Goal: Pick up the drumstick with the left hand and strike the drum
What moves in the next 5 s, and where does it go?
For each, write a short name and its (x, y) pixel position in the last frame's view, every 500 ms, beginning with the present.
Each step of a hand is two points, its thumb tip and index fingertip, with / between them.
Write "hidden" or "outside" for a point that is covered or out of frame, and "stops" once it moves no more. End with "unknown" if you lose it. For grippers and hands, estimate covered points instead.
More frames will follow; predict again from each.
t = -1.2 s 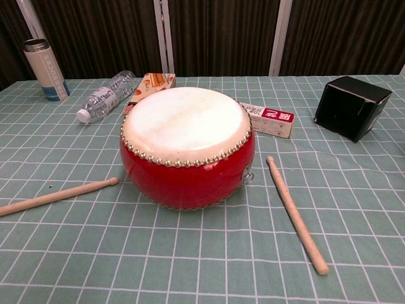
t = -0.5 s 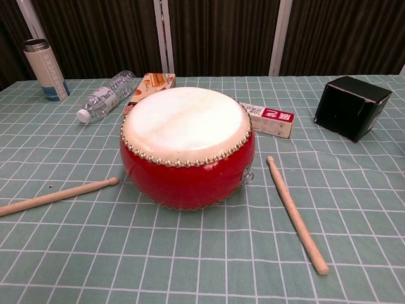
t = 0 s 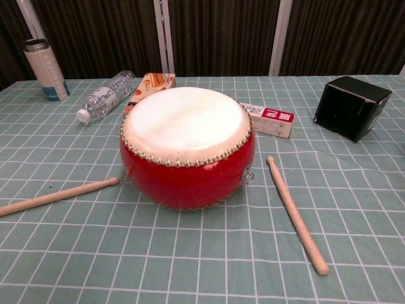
wooden drumstick: (52, 198) (52, 198) (52, 198) (52, 198) (52, 198) (53, 198) (56, 196) (57, 174) (54, 114) (78, 59) (93, 118)
left robot hand: outside outside (15, 207)/(20, 191) (12, 210)/(18, 194) (15, 210)/(22, 195) (27, 210)/(31, 196) (34, 208)/(36, 196) (29, 182)/(32, 171) (19, 123)/(21, 109) (51, 71)/(51, 54) (74, 131)/(76, 118)

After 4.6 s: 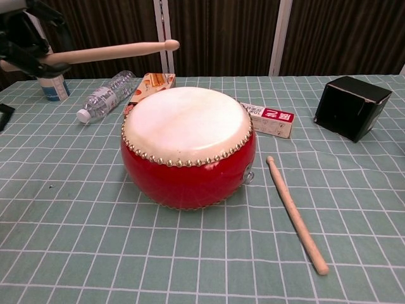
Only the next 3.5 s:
wooden drumstick: (90, 55) (94, 134) (121, 68) (112, 105) (111, 108) (82, 118) (55, 159) (46, 198)
left robot hand: (69, 67)/(68, 51) (75, 148)/(78, 134) (100, 79)/(100, 63) (93, 113)/(94, 100) (92, 117)/(93, 103) (55, 127)/(57, 113) (17, 153)/(29, 136) (0, 172)/(24, 151)

